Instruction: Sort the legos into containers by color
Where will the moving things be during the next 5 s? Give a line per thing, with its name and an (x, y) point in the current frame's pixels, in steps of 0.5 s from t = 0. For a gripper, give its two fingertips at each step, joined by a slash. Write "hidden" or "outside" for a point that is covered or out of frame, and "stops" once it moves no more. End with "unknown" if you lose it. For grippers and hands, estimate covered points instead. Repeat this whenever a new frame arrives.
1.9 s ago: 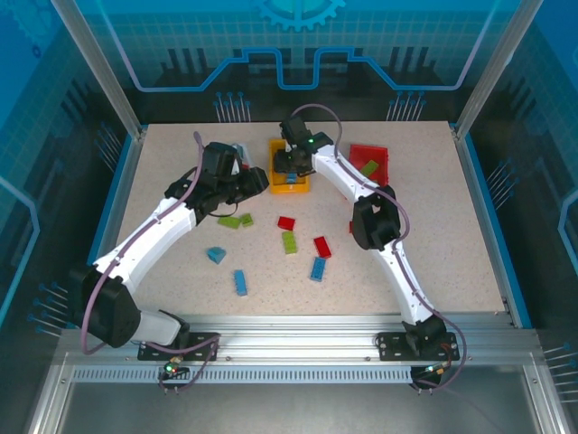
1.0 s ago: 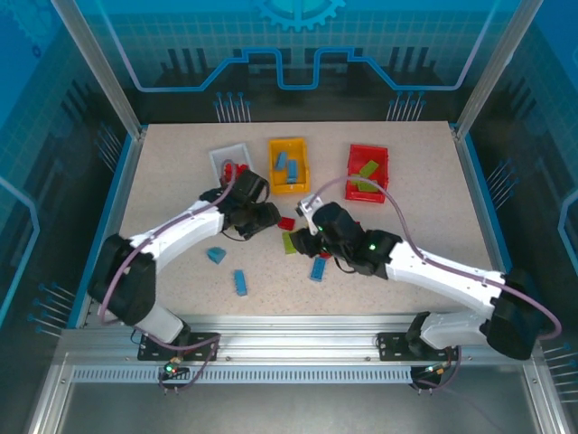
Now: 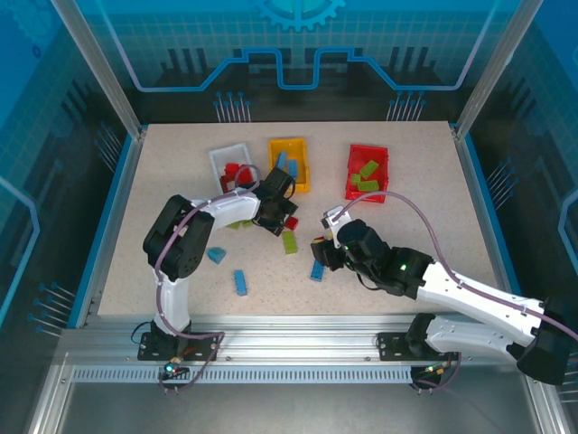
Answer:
short red lego brick: (289, 222) (288, 221) (272, 206) (252, 187) (232, 169) stops
robot's left gripper: (281, 228)/(291, 215) (284, 225)/(290, 217) (234, 173)/(241, 166) (222, 163)/(231, 157) (217, 160)/(231, 151) (219, 173)/(233, 164) (228, 246)/(242, 240) (233, 248)/(246, 242) (238, 250)/(252, 243) (242, 251)/(255, 245) (268, 240)/(282, 235)
robot's right gripper: (316, 242)/(330, 234) (317, 242)/(331, 235) (294, 234)/(306, 226) (262, 197)/(275, 191) (263, 198)/(277, 193) (272, 220)/(286, 215) (277, 240)/(294, 236) (281, 238)/(298, 235) (284, 235)/(304, 233) (289, 243)/(301, 243) (318, 204)/(327, 205)

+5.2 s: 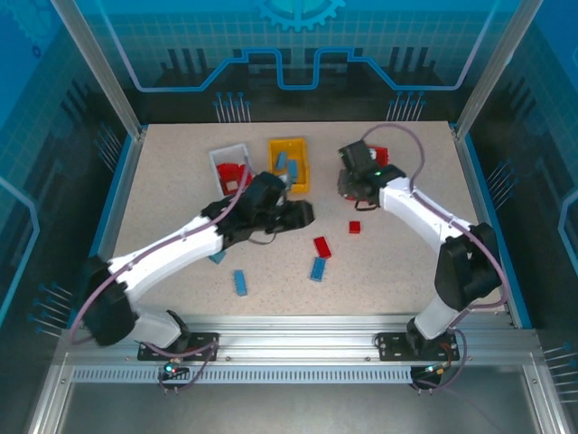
robot's left gripper: (297, 218)/(311, 214) (359, 191)/(374, 193) (341, 201)/(357, 203) (246, 226)/(265, 221) (190, 251)/(217, 237) (208, 258)/(232, 248) (215, 263)/(236, 255) (215, 263)/(227, 259) (217, 254)/(227, 251) (257, 192)/(266, 190) (289, 160)/(298, 159)
robot's right gripper: (347, 185)/(356, 186) (363, 165)/(370, 167) (357, 162)/(371, 167) (303, 197)/(319, 192) (259, 266)/(274, 254) (255, 262)/(270, 250) (261, 262)/(276, 251) (262, 263)/(276, 251) (260, 261)/(274, 250) (298, 209)/(314, 205) (303, 173)/(319, 173)

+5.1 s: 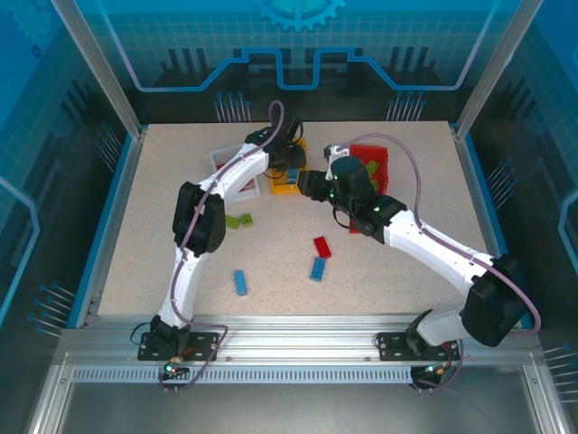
small green lego brick: (247, 220) (247, 220) (247, 220) (247, 220) hidden hidden hidden hidden hidden (365, 167) (365, 167)
robot's left gripper: (289, 163)/(298, 161) (284, 167)/(297, 165) (274, 162)/(288, 159) (225, 225)/(237, 218) (203, 243)/(215, 235) (204, 243)/(216, 236) (221, 238)/(233, 231) (317, 214)/(331, 213) (356, 194)/(371, 196) (337, 213)/(356, 214) (311, 243)/(332, 238)
robot's right gripper: (303, 174)/(319, 174) (303, 178)/(321, 179) (317, 200)/(335, 199) (260, 230)/(280, 221) (242, 229)/(260, 221) (244, 222)/(255, 217) (262, 222)/(270, 219) (361, 176)/(370, 178) (364, 164)/(375, 166) (364, 157)/(379, 161) (355, 204)/(376, 204)

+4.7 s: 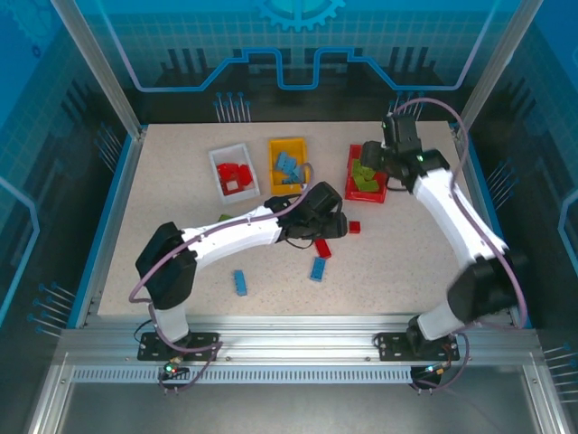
long red lego brick: (322, 247) (322, 247) (320, 247) (262, 190) (237, 170) (233, 167) stops
long green lego brick: (229, 222) hidden hidden (229, 222) (229, 222) (229, 222) (229, 222) (229, 222) (229, 222) (229, 222) (258, 217)
robot's left gripper: (319, 229)/(340, 227) (308, 249)/(328, 244) (314, 248)/(325, 245) (263, 189)/(272, 185) (228, 159)/(237, 156) (224, 164)/(239, 158) (208, 165)/(223, 156) (184, 230)/(197, 219) (184, 239)/(198, 228) (185, 240)/(199, 229) (200, 237)/(212, 226)
robot's right gripper: (368, 154)/(384, 157) (356, 226)/(378, 224) (355, 234)/(375, 233) (299, 243)/(315, 234) (257, 223)/(273, 214) (253, 221)/(269, 212) (241, 216)/(258, 204) (232, 231)/(246, 216) (231, 230)/(243, 216) (230, 225)/(236, 218) (252, 233)/(257, 226)

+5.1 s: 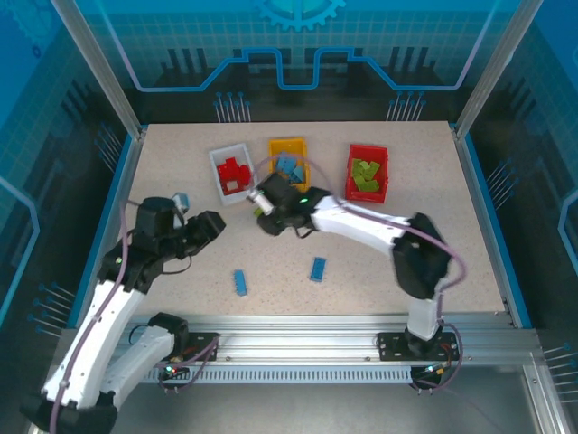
long green lego brick: (266, 216) (309, 196) (353, 176) (361, 175) (359, 179) stops
small square red lego brick: hidden hidden (355, 227) hidden hidden hidden hidden hidden hidden (232, 185) (232, 185)
robot's left gripper: (212, 232)/(224, 222) (307, 218)/(323, 216) (328, 227)/(346, 229) (335, 228)/(357, 230) (346, 226)/(369, 228) (345, 225)/(360, 227) (338, 224)/(348, 225) (246, 174)/(255, 172) (230, 183)/(239, 181) (225, 180)/(240, 177) (244, 181)/(260, 178)
robot's right gripper: (265, 222)/(271, 216) (364, 177)/(372, 177) (362, 179)/(373, 181) (366, 164)/(383, 167) (394, 204)/(415, 210) (391, 221)/(410, 227) (383, 223)/(402, 227) (294, 231)/(311, 223) (264, 218)/(280, 211) (264, 220)/(280, 212) (305, 245)/(326, 244)

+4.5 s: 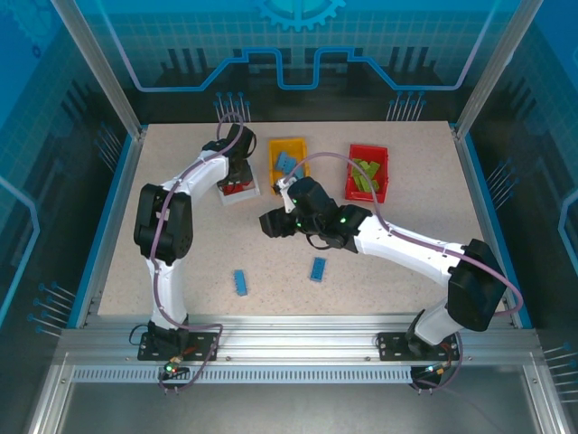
long blue lego brick: (318, 269) hidden hidden hidden hidden (293, 169) (293, 169) hidden (285, 170) stops
long blue lego brick: (240, 282) (240, 282) (240, 282) (240, 282) (240, 282) (240, 282) (240, 282) (240, 282) (240, 282) (245, 269) (251, 252)
robot's left gripper: (225, 180)/(240, 177) (242, 179)/(259, 177) (258, 260)/(273, 259) (254, 261)/(269, 260) (244, 219)/(259, 214) (251, 178)/(265, 171) (254, 181)/(267, 174) (234, 201)/(248, 194) (222, 287)/(244, 279) (232, 288)/(246, 284) (234, 281)/(242, 278)
robot's right gripper: (264, 220)/(280, 212) (305, 244)/(326, 243) (307, 272)/(328, 275) (312, 273)/(320, 274) (295, 203)/(302, 203) (288, 164)/(294, 164) (280, 166)/(294, 167) (286, 163)/(301, 162) (268, 292)/(282, 275) (269, 303)/(283, 286) (276, 282)/(291, 269)

